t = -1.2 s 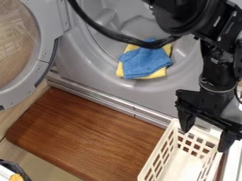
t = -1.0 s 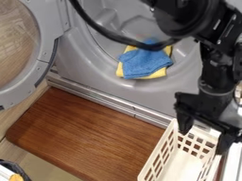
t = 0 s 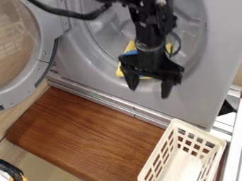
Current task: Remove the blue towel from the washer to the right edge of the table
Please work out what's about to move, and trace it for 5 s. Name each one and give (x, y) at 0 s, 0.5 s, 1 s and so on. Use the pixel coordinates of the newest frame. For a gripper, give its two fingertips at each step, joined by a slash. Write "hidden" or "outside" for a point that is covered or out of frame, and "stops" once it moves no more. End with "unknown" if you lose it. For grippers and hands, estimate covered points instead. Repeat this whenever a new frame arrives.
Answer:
blue towel: (145, 60) (145, 60) (145, 60) (145, 61) (145, 61) (144, 60) (138, 59) (124, 92) (122, 119) (123, 140) (123, 152)
black robot gripper: (133, 90)/(164, 98) (131, 64)/(162, 69) (125, 63)/(153, 67) (125, 66)/(143, 69) (129, 67)/(137, 69) (130, 64)/(137, 66) (122, 62)/(130, 64) (106, 99)/(115, 101) (105, 126)/(114, 128) (109, 147)/(117, 149) (111, 160)/(119, 162)

